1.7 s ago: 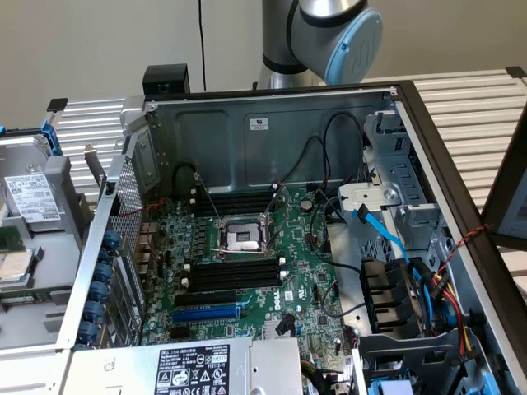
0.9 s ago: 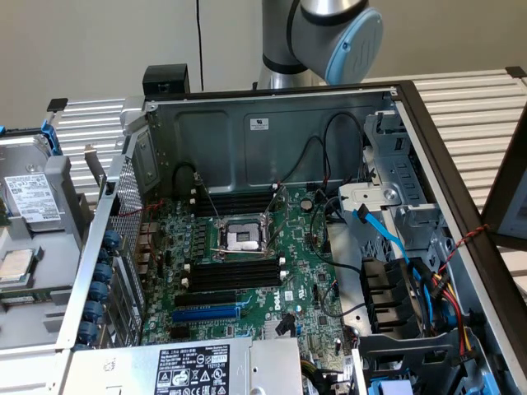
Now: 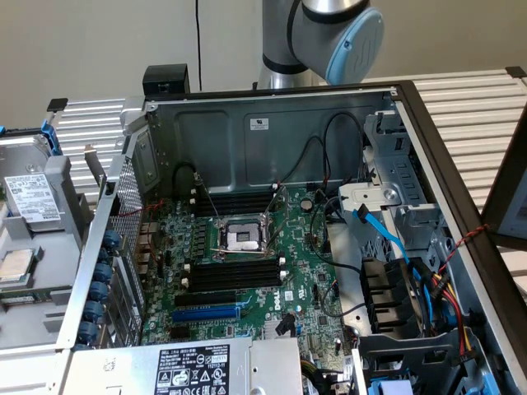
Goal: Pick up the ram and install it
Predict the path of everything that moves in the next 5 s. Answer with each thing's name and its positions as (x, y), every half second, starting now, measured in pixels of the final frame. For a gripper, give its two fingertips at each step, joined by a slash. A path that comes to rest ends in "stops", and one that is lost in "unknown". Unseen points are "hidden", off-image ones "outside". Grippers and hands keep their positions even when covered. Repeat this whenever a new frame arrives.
green RAM stick: (2, 192) (8, 185) (15, 180) (25, 176) (34, 174) (41, 172) (58, 169) (76, 167) (97, 163) (119, 160) (140, 157)
black robot gripper: outside outside outside (3, 176)/(6, 172) (25, 173)/(28, 169) (49, 170)/(51, 166) (71, 167)/(73, 163) (94, 164)/(95, 160) (115, 161)/(117, 157) (137, 158)/(139, 155) (159, 155)/(160, 152)

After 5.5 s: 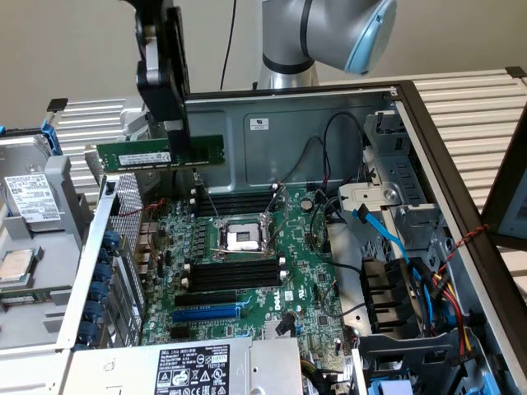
green RAM stick: (161, 154) (180, 150) (199, 146) (215, 142) (221, 138) (223, 139) (224, 144) (225, 150) (226, 155) (228, 159) (229, 162)
black robot gripper: (181, 152)/(182, 149) (200, 149)/(200, 146) (218, 146)/(218, 142) (234, 142)/(234, 139) (239, 137)/(239, 134) (241, 139)/(241, 135) (242, 143)/(242, 140) (243, 149)/(243, 146) (244, 154)/(244, 151) (245, 159)/(245, 156) (247, 164)/(247, 160)

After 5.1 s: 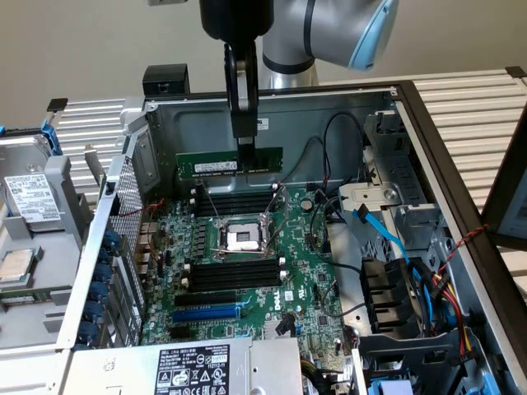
green RAM stick: (230, 163) (230, 169) (231, 175) (231, 183) (232, 190) (233, 197) (233, 203) (232, 211) (231, 219) (231, 226) (232, 234)
black robot gripper: (247, 165)/(247, 161) (247, 171)/(247, 167) (247, 177)/(247, 174) (247, 184)/(247, 181) (248, 191)/(248, 188) (248, 199)/(248, 195) (248, 205)/(248, 202) (248, 212)/(248, 209) (246, 220)/(246, 216) (246, 227)/(246, 223) (246, 235)/(246, 232)

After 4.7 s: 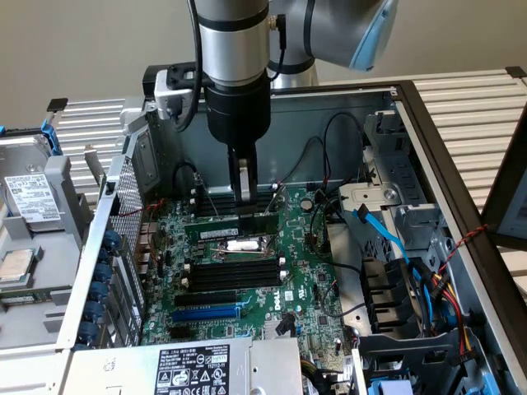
green RAM stick: (231, 229) (232, 237) (233, 245) (233, 252) (234, 257) (234, 258) (234, 260) (235, 262) stops
black robot gripper: (246, 230)/(246, 226) (247, 238)/(247, 235) (247, 246)/(247, 243) (247, 253)/(247, 250) (247, 258)/(247, 255) (247, 260)/(247, 256) (247, 262)/(247, 258) (247, 263)/(247, 260) stops

